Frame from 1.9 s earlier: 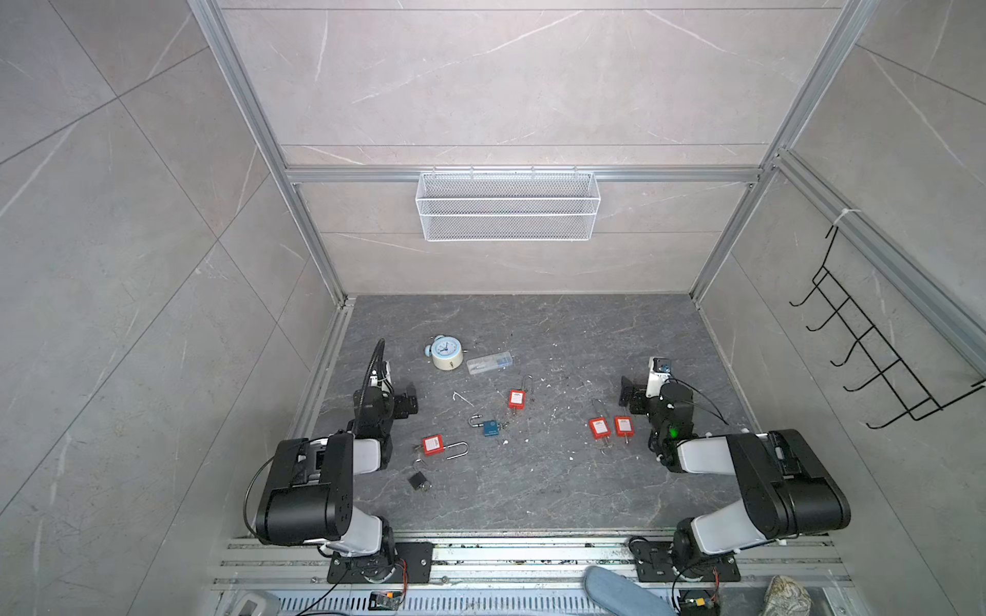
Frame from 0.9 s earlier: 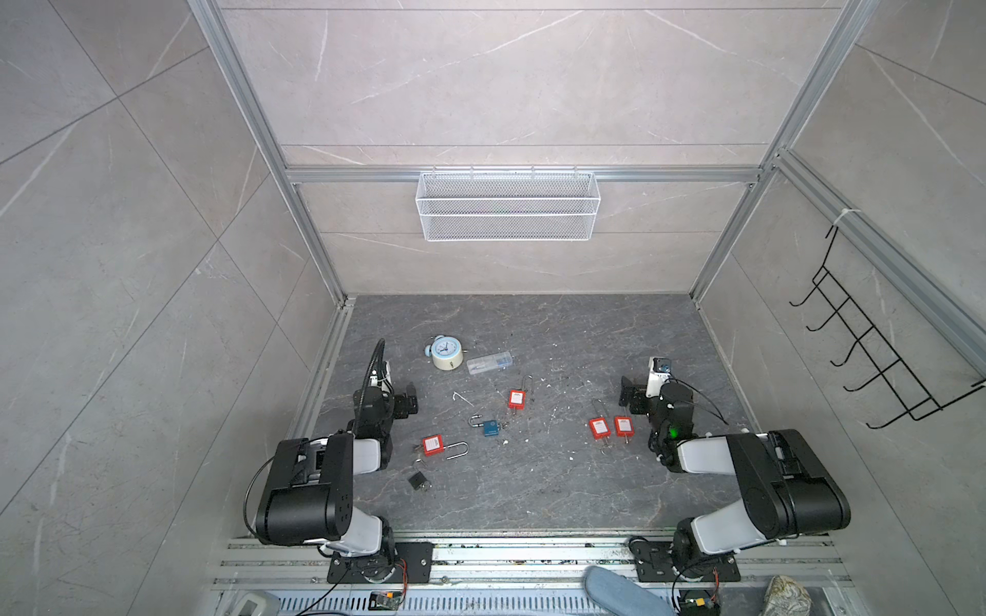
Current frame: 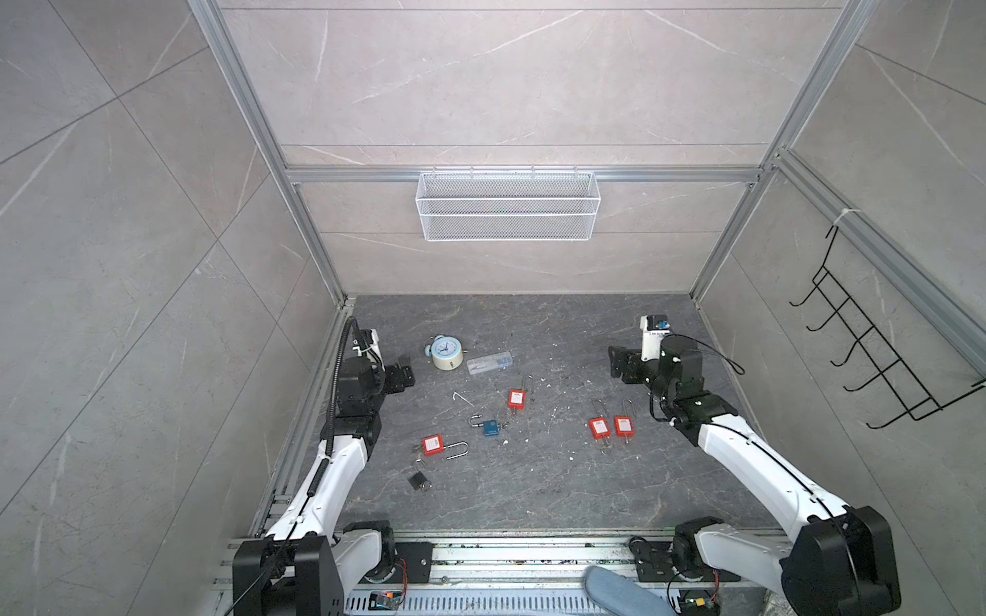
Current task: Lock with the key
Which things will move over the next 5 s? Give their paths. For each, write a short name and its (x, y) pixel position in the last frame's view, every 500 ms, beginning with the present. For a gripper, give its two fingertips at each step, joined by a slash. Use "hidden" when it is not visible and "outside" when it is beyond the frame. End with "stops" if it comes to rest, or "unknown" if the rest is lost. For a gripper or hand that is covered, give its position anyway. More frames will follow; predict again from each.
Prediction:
red padlock with white label: (598, 425) (598, 425) (598, 425) (598, 425) hidden hidden (567, 403) (562, 409) stops
left gripper: (413, 383)/(413, 376) (449, 398)/(449, 389) (472, 408)/(472, 399) (475, 410)/(475, 400) (477, 410)/(477, 400) (479, 410)/(479, 400) (483, 413)/(490, 397) (507, 418)/(509, 404) (533, 421)/(529, 408) (538, 416)/(535, 405) (540, 412)/(536, 403)
right gripper: (612, 374)/(610, 354) (598, 411)/(605, 399) (589, 433)/(604, 428) (589, 434)/(606, 430) (589, 433)/(606, 430) (587, 432)/(603, 428) (570, 416)/(579, 406) (561, 420)/(566, 405) (558, 428)/(561, 411) stops

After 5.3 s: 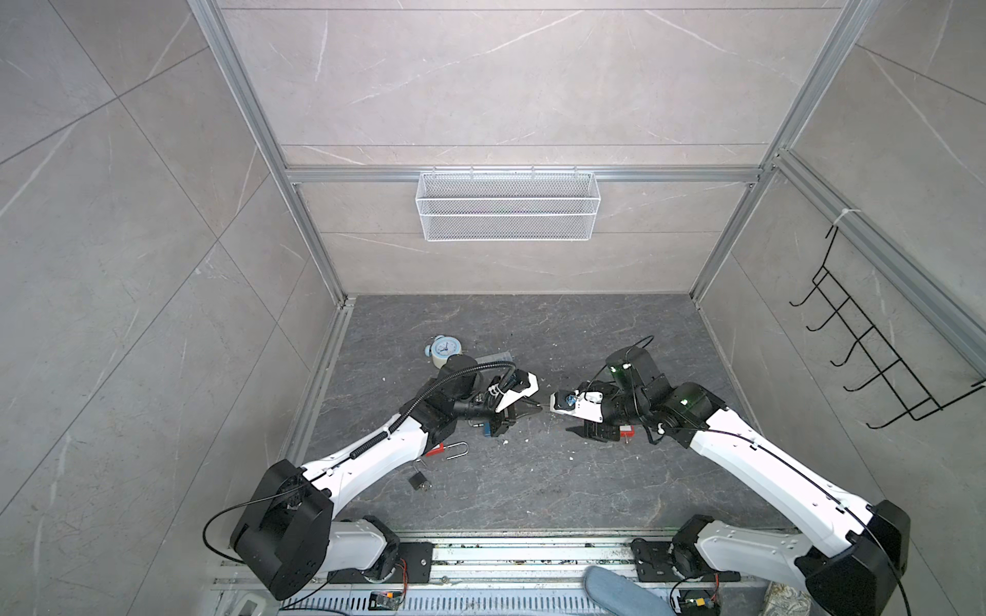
red padlock with white label: (559, 411) (565, 420) (569, 427) (569, 431) (568, 428) (569, 414) (571, 412) (573, 413) stops
left gripper: (541, 410)/(536, 402) (546, 419)/(542, 411) (549, 427)/(547, 420) (552, 431)/(551, 425) (557, 429)/(555, 423) (555, 417)/(553, 412) (554, 414)/(553, 409) (557, 414)/(556, 410) stops
right gripper: (565, 430)/(562, 411) (571, 431)/(569, 415) (572, 435)/(572, 420) (572, 440)/(573, 423) (568, 437)/(572, 420) (574, 426)/(579, 409) (586, 419)/(587, 409) (587, 420)/(589, 411) (591, 420)/(592, 412) stops

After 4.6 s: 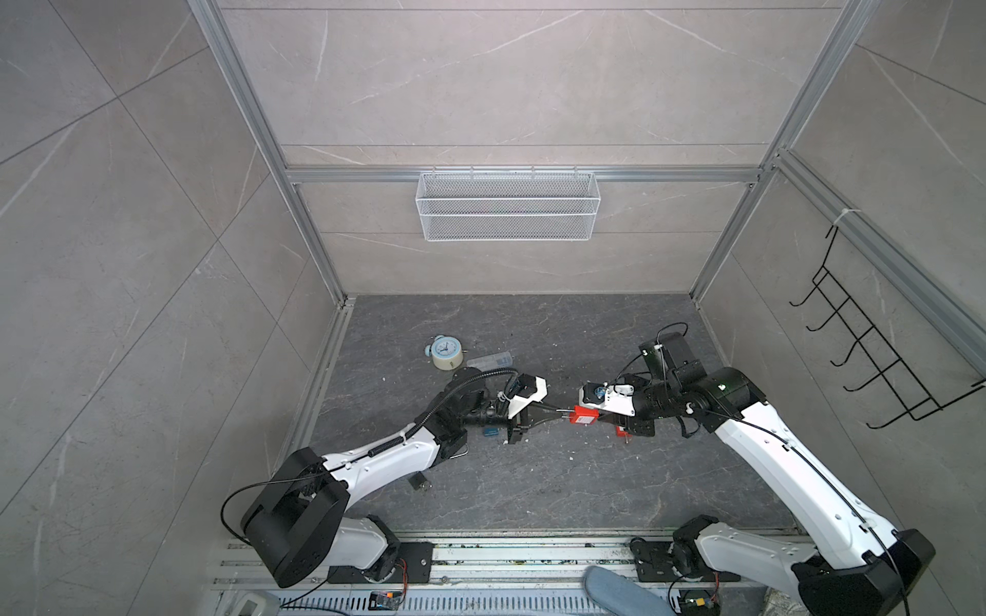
red padlock with white label: (579, 414) (578, 417) (575, 423) (570, 425) (564, 422) (558, 405) (560, 407) (564, 410) (574, 419) stops
left gripper: (564, 414)/(562, 410) (563, 417)/(561, 412) (558, 423)/(556, 419) (553, 427)/(552, 422) (549, 422)/(547, 417) (544, 405)/(542, 400) (548, 403)/(550, 399) (553, 402)/(558, 398) (566, 408)/(571, 405) (568, 406)/(575, 402) (567, 403)/(579, 396)
right gripper: (596, 419)/(596, 413) (595, 421)/(595, 415) (592, 427)/(592, 420) (589, 430)/(589, 423) (587, 427)/(587, 420) (604, 422)/(602, 413) (617, 410)/(618, 400) (628, 399)/(632, 388) (627, 399)/(631, 388) stops

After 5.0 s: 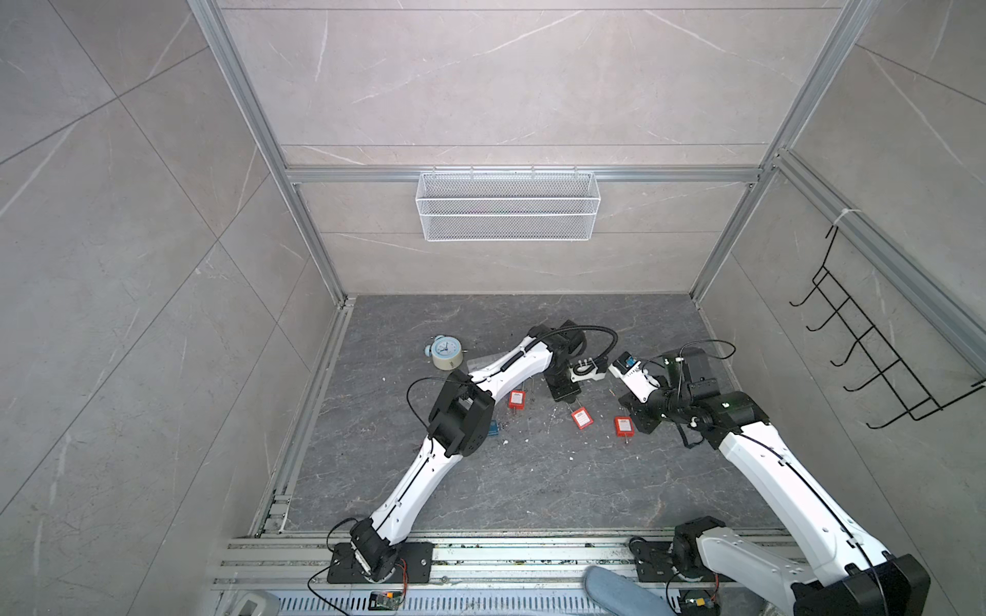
left gripper: (565, 402)/(579, 394) (559, 394)/(575, 387) (525, 382)/(541, 371) (515, 413)/(529, 400) (518, 414)/(531, 401) (517, 416)/(530, 404) stops
right gripper: (619, 402)/(626, 393) (615, 402)/(622, 391) (604, 402)/(610, 391) (600, 415)/(600, 399) (594, 418)/(594, 403) (593, 418)/(594, 402) (598, 414)/(599, 399) (605, 408)/(606, 393) (613, 413)/(620, 403) (615, 428)/(631, 424) (616, 428)/(630, 425)

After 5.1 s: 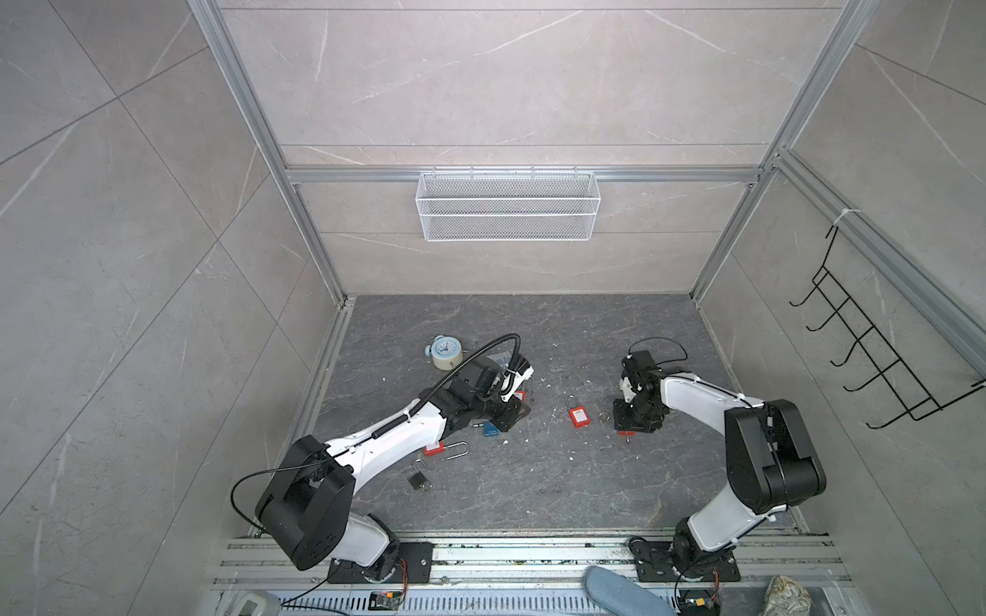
red padlock with white label: (622, 425) (609, 391) (585, 422) (577, 436) (574, 435) (575, 436) (578, 439) stops
left gripper: (518, 420)/(530, 410) (524, 411)/(535, 400) (539, 420)/(538, 408) (551, 427)/(548, 416) (557, 427)/(554, 417) (557, 428)/(554, 419) (556, 430)/(553, 422) (558, 436)/(555, 428) (559, 440)/(558, 433) (561, 443)/(559, 435) (568, 445)/(567, 438)
right gripper: (616, 428)/(630, 425) (606, 402)/(613, 390) (588, 434)/(590, 418) (580, 447)/(582, 430) (577, 446)/(578, 429) (579, 447)/(580, 430) (582, 450)/(582, 433) stops

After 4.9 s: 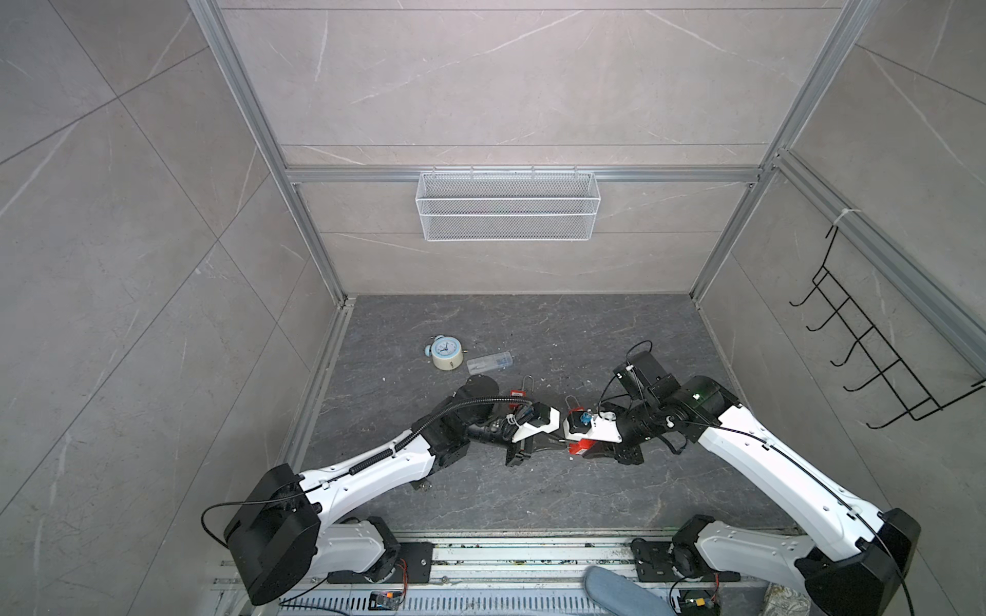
red padlock with white label: (576, 447) (583, 441) (588, 434) (590, 438) (591, 437) (591, 436) (586, 435) (573, 429) (563, 421) (557, 419) (567, 442)
left gripper: (567, 445)/(565, 439) (575, 442)/(573, 436) (575, 435)/(573, 430) (575, 438)/(573, 433) (576, 436)/(574, 432) (576, 434)/(575, 430) (572, 432)/(572, 428) (559, 427)/(559, 422) (550, 416)/(553, 413) (546, 412)/(551, 409) (559, 432)/(564, 430)
right gripper: (582, 456)/(582, 439) (581, 451)/(586, 435) (601, 445)/(603, 431) (607, 446)/(607, 436) (605, 447)/(608, 437) (605, 448)/(609, 438) (602, 444)/(605, 436) (599, 434)/(601, 426) (609, 416)/(613, 407) (617, 405)/(623, 394) (623, 423)/(623, 407)

